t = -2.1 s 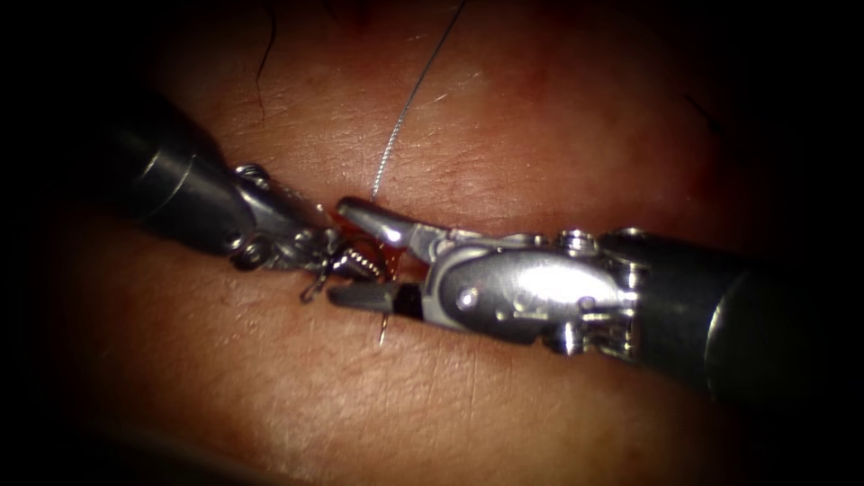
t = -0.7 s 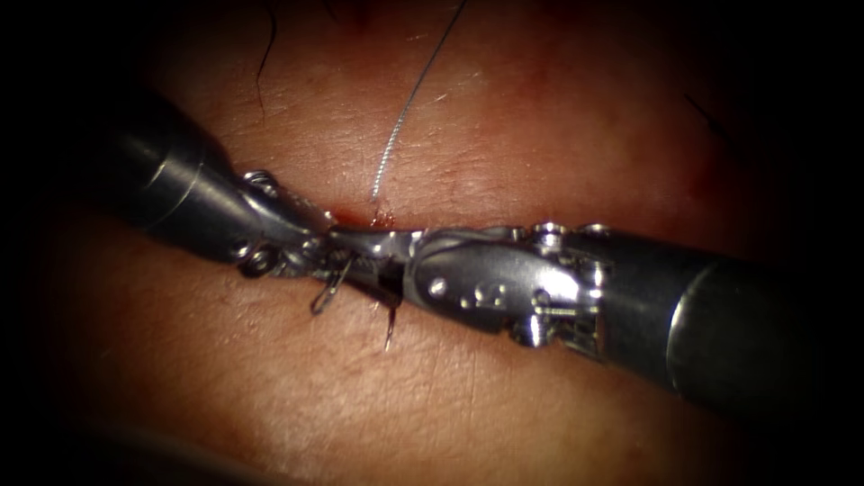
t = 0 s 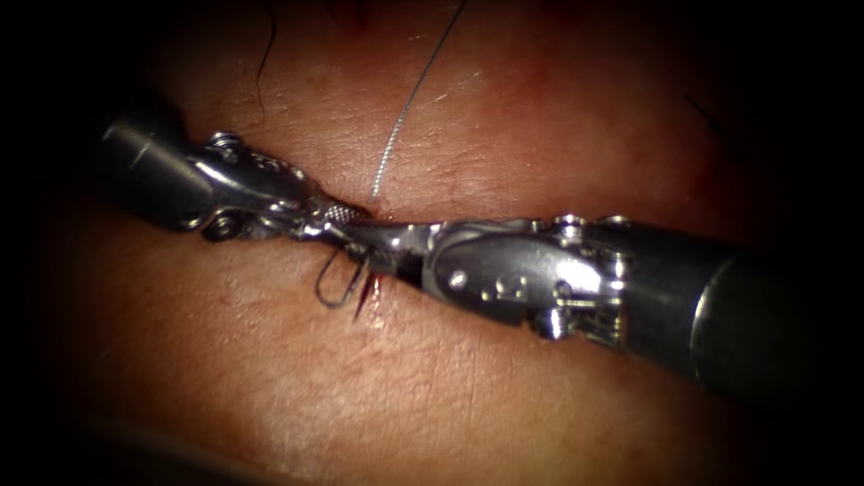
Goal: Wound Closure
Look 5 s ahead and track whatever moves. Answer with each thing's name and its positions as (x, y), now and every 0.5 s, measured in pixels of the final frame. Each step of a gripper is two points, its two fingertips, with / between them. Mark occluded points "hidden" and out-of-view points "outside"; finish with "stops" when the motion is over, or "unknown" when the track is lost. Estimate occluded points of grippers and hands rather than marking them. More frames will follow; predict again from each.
curved suture needle: (366, 271) (400, 207) (414, 107) (404, 154) (384, 178) (363, 193) (359, 203) (373, 198) (386, 193) stops
blue-grey suture thread: (381, 167) (391, 143) (393, 138) (379, 172) (372, 187) stops
left gripper: (369, 213)/(358, 248) (279, 140)/(283, 181) (336, 224)/(336, 246) (339, 250)/(339, 271) (341, 265)/(341, 286) (344, 279)/(344, 298) (342, 284)/(342, 301) (339, 284)/(339, 302) (336, 284)/(335, 302) stops
right gripper: (354, 232)/(354, 251) (379, 159)/(378, 185) (391, 40)/(391, 66) (383, 104)/(382, 128) (362, 136)/(362, 159) (337, 152)/(338, 176) (331, 163)/(331, 186) (349, 157)/(349, 180) (366, 150)/(366, 173) (378, 145)/(378, 168) (369, 146)/(369, 170)

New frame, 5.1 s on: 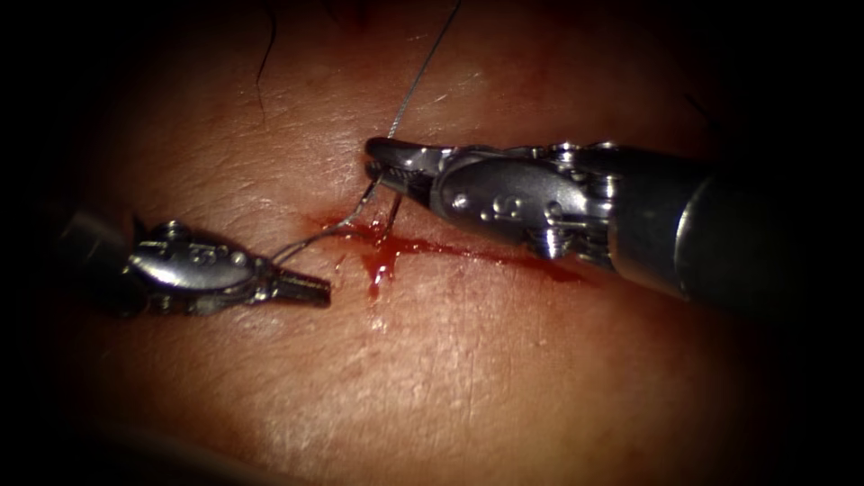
curved suture needle: (390, 193) (397, 180) (388, 192) (374, 206) (370, 211) (383, 205) (382, 201) (387, 189) (383, 187) (372, 200) (374, 204)
blue-grey suture thread: (369, 185) (370, 182) (365, 184) (359, 186) (358, 188) (359, 184) (358, 182) (355, 174) (351, 171) (347, 177) (347, 178)
left gripper: (329, 285)/(328, 302) (329, 285)/(328, 302) (330, 285)/(329, 302) (331, 285)/(329, 302) (335, 288)/(333, 305) (341, 292)/(339, 308) (349, 296)/(348, 312) (353, 297)/(351, 313) (354, 296)/(352, 313) (355, 297)/(354, 313) (359, 301)/(358, 317)
right gripper: (367, 146)/(367, 170) (374, 132)/(372, 155) (365, 147)/(364, 168) (349, 164)/(349, 185) (342, 170)/(341, 192) (363, 159)/(357, 181) (361, 155)/(353, 177) (361, 135)/(354, 156) (352, 130)/(345, 151) (337, 149)/(329, 170) (342, 155)/(331, 177)

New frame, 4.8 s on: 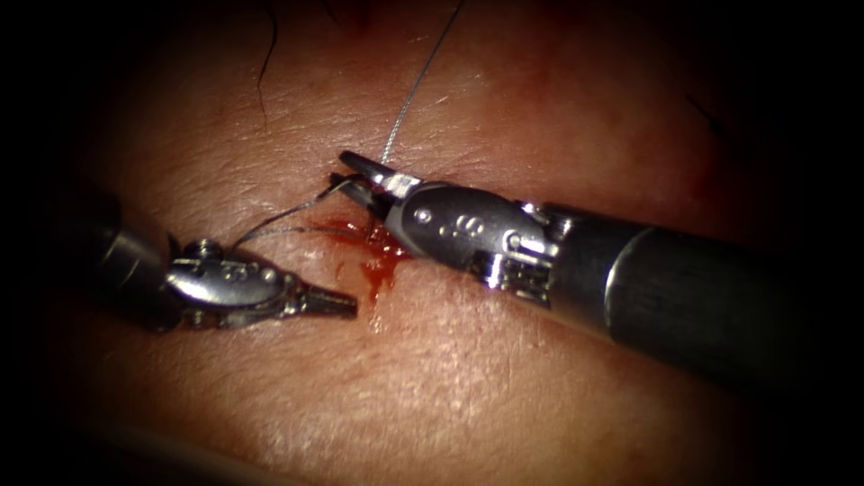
blue-grey suture thread: (347, 178) (347, 179) (347, 179) (346, 178) (346, 171) (349, 163) (351, 155) (351, 153) stops
left gripper: (358, 300)/(356, 316) (361, 303)/(360, 318) (365, 306)/(364, 321) (365, 306)/(364, 322) (365, 306)/(363, 322) (364, 306)/(362, 321) (362, 306)/(361, 322) (357, 307)/(355, 323) (350, 308)/(346, 323) (346, 311)/(342, 326) (344, 315)/(340, 329)
right gripper: (340, 155)/(331, 177) (344, 154)/(331, 178) (348, 153)/(332, 179) (347, 153)/(328, 180) (355, 148)/(334, 172) (365, 142)/(341, 164) (373, 140)/(349, 158) (377, 141)/(353, 157) (377, 143)/(354, 159) (374, 149)/(356, 161) (371, 157)/(358, 163)

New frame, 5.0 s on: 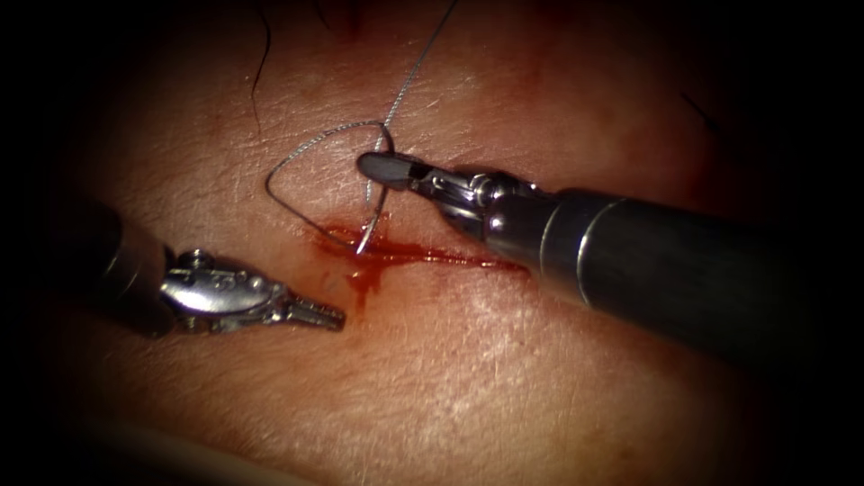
curved suture needle: (375, 212) (366, 227) (346, 239) (340, 246) (343, 248) (345, 249) (346, 251) (345, 252) (342, 256) (338, 262) (335, 269)
blue-grey suture thread: (350, 149) (343, 151) (326, 159) (309, 166) (306, 167) (307, 167) (309, 167) (309, 160) (308, 158) (315, 160) (326, 162)
left gripper: (344, 315)/(340, 329) (343, 315)/(339, 329) (334, 318)/(329, 332) (331, 312)/(327, 327) (330, 311)/(327, 325) (329, 311)/(327, 325) (329, 311)/(326, 325) (329, 311)/(325, 326) (326, 313)/(322, 328) (318, 308)/(313, 329) (305, 299)/(299, 331)
right gripper: (371, 157)/(358, 163) (359, 169)/(348, 173) (338, 184)/(325, 189) (329, 156)/(299, 174) (345, 131)/(314, 180) (339, 124)/(313, 191) (326, 142)/(312, 182) (326, 147)/(317, 166) (329, 152)/(316, 169) (357, 157)/(339, 180) (404, 155)/(378, 191)

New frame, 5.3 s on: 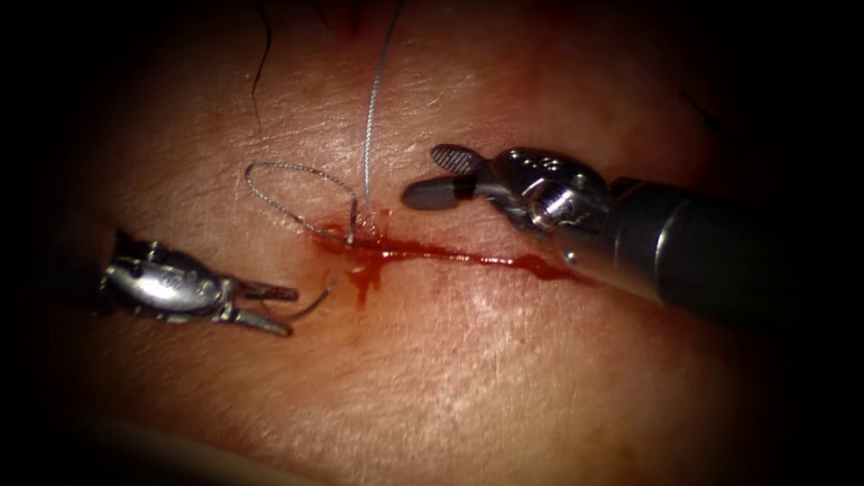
curved suture needle: (333, 273) (336, 273) (340, 274) (339, 287) (320, 344) (268, 343) (187, 215) (168, 101) (182, 108) stops
blue-grey suture thread: (333, 163) (336, 160) (342, 159) (349, 163) (358, 182) (359, 191) (349, 178) (343, 166) stops
left gripper: (297, 294)/(290, 332) (306, 244)/(306, 312) (326, 259)/(325, 313) (342, 297)/(338, 329) (328, 360)/(323, 387) (282, 366)/(275, 393) (194, 237)/(190, 264) (170, 111)/(171, 135) (204, 107)/(208, 135) stops
right gripper: (432, 154)/(401, 197) (454, 149)/(428, 205) (462, 153)/(437, 209) (466, 157)/(442, 213) (467, 157)/(444, 216) (471, 173)/(450, 234) (456, 215)/(437, 281) (405, 254)/(391, 325) (359, 278)/(348, 343) (342, 247)/(328, 317) (331, 264)/(324, 302)

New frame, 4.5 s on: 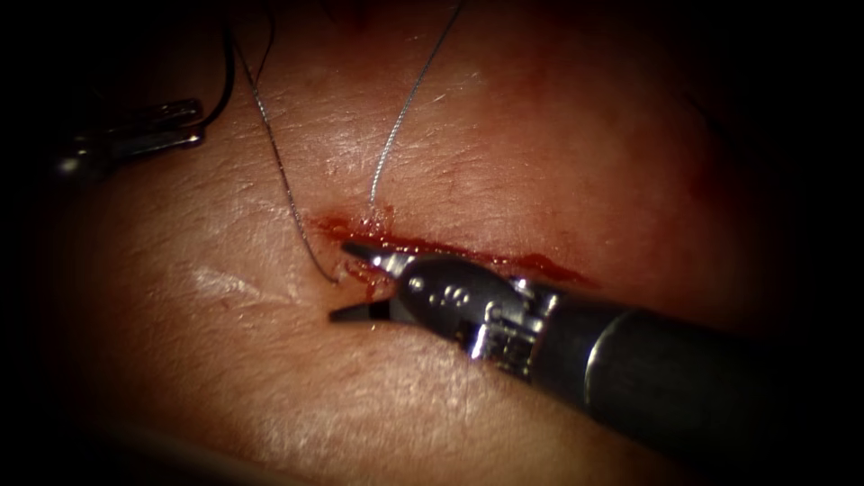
curved suture needle: (177, 108) (178, 111) (178, 117) (185, 157) (143, 128) (138, 130) (145, 144) (152, 158) (138, 146) (135, 137) (150, 139)
blue-grey suture thread: (344, 169) (343, 171) (340, 183) (305, 230) (292, 202) (294, 212) (299, 236) (304, 260) (302, 245) (301, 229) (302, 229)
left gripper: (200, 108)/(203, 136) (201, 111)/(204, 139) (203, 118)/(206, 146) (211, 162)/(217, 191) (166, 135)/(169, 163) (159, 137)/(162, 166) (166, 151)/(170, 181) (173, 166)/(177, 195) (158, 153)/(162, 181) (157, 143)/(161, 170) (173, 146)/(177, 173)
right gripper: (342, 247)/(328, 317) (331, 264)/(324, 302) (324, 295)/(321, 307) (237, 391)/(234, 407) (359, 338)/(345, 414) (360, 360)/(347, 430) (316, 410)/(308, 455) (272, 460)/(268, 480) (337, 429)/(329, 484) (381, 349)/(373, 429) (352, 271)/(350, 342)

